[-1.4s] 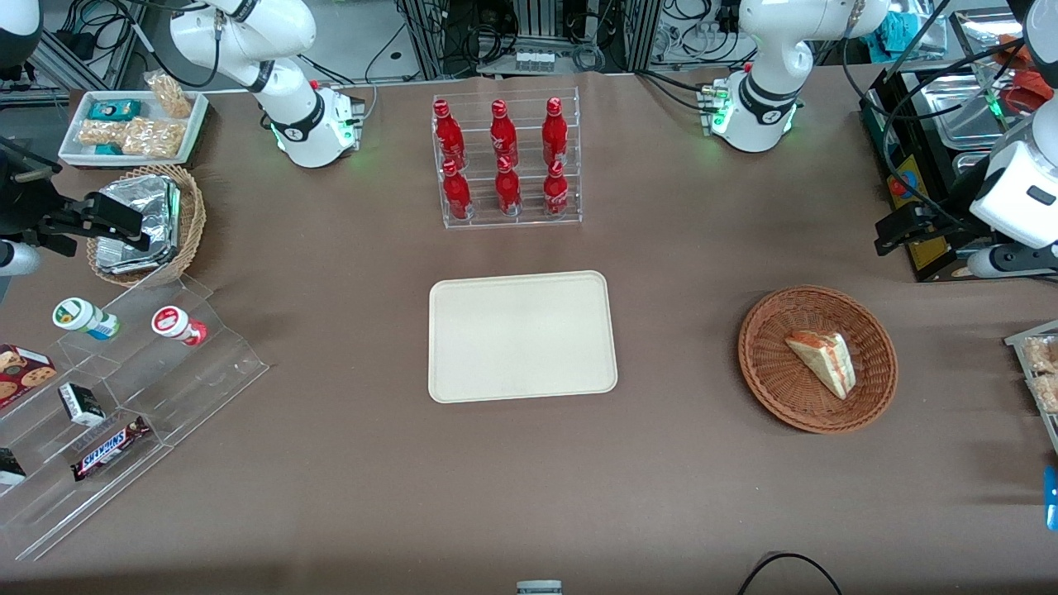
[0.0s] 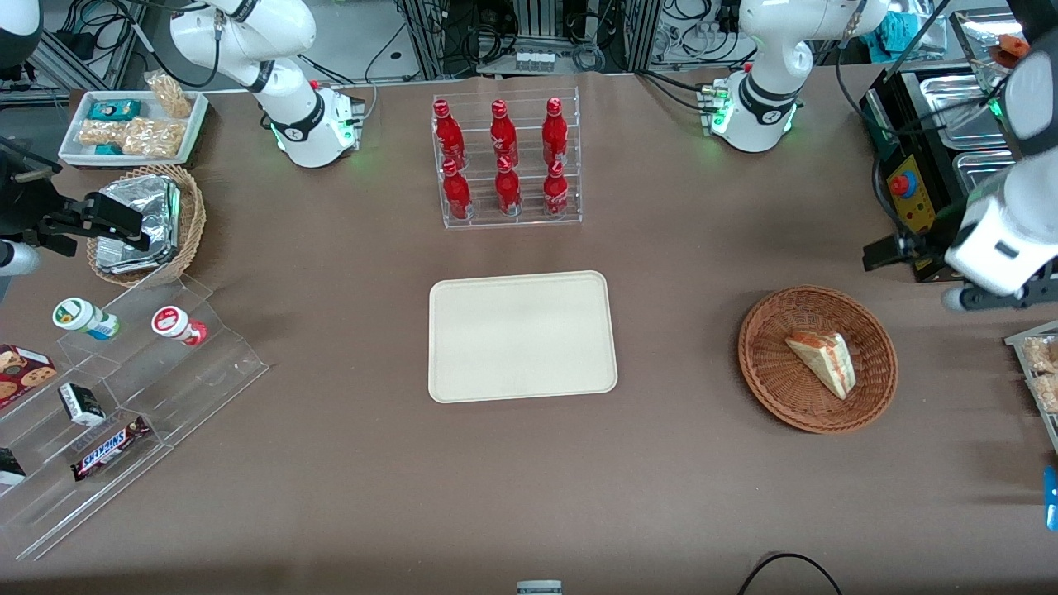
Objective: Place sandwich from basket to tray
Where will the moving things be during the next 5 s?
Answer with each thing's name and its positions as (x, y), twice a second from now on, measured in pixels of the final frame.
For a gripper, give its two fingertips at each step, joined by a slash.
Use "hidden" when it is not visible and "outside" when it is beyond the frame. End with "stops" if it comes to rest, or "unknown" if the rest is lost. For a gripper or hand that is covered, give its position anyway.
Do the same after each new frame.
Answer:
triangular sandwich: (823, 360) (823, 360) (823, 360) (823, 360) (799, 359) (745, 355) (691, 352) (603, 346) (539, 343) (523, 342) (522, 342)
gripper: (867, 266)/(929, 259) (851, 327)/(902, 317) (840, 350)/(880, 328) (826, 365)/(853, 331) (813, 365)/(829, 346) (818, 336)/(825, 331) (732, 329)/(740, 328) (595, 322)/(602, 321) (528, 322)/(535, 321) (515, 327)/(524, 326) (500, 323)/(540, 316)

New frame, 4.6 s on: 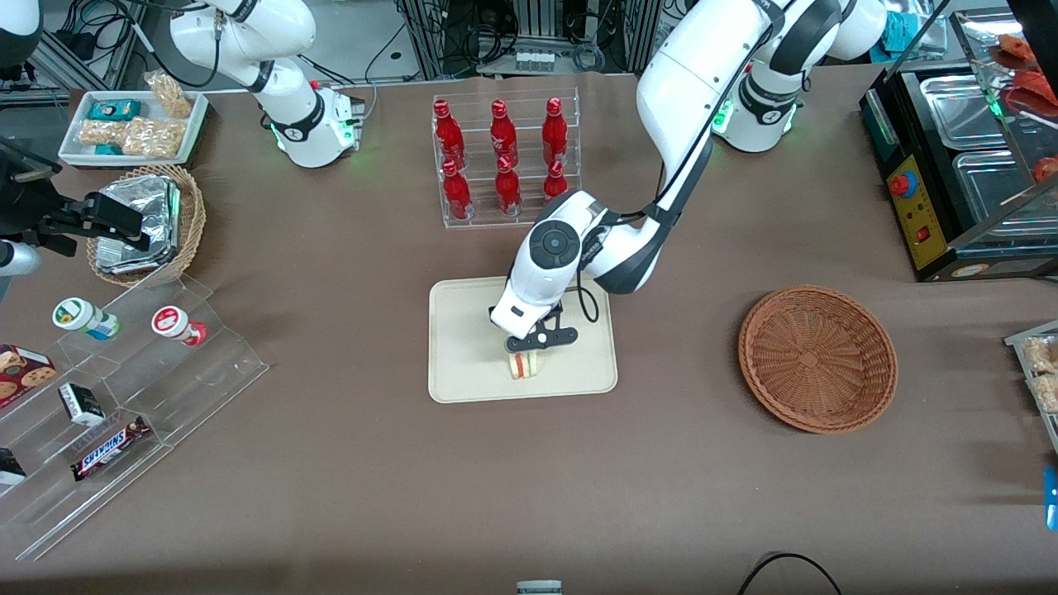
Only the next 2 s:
gripper: (510, 328)/(526, 325) (503, 318)/(548, 312) (573, 313)/(622, 301) (653, 328)/(703, 315) (732, 299)/(787, 292)

